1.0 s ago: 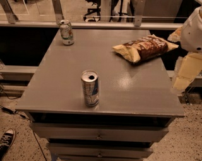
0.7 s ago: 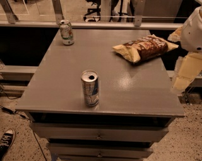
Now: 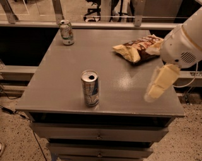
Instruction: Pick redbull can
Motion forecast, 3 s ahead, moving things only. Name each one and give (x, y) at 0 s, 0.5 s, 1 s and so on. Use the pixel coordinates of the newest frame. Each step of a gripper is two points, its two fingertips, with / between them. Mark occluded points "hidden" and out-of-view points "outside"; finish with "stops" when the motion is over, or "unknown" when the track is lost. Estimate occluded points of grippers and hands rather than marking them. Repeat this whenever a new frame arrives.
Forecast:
silver and blue Red Bull can: (91, 88) (91, 88) (91, 88) (90, 88) (89, 88) (95, 77) (100, 66)
robot gripper: (148, 99)/(147, 51) (117, 106)/(119, 59) (94, 114)/(99, 67) (85, 111)/(92, 71) (77, 100)/(87, 77) (82, 85)/(91, 67) (87, 71)/(95, 57)

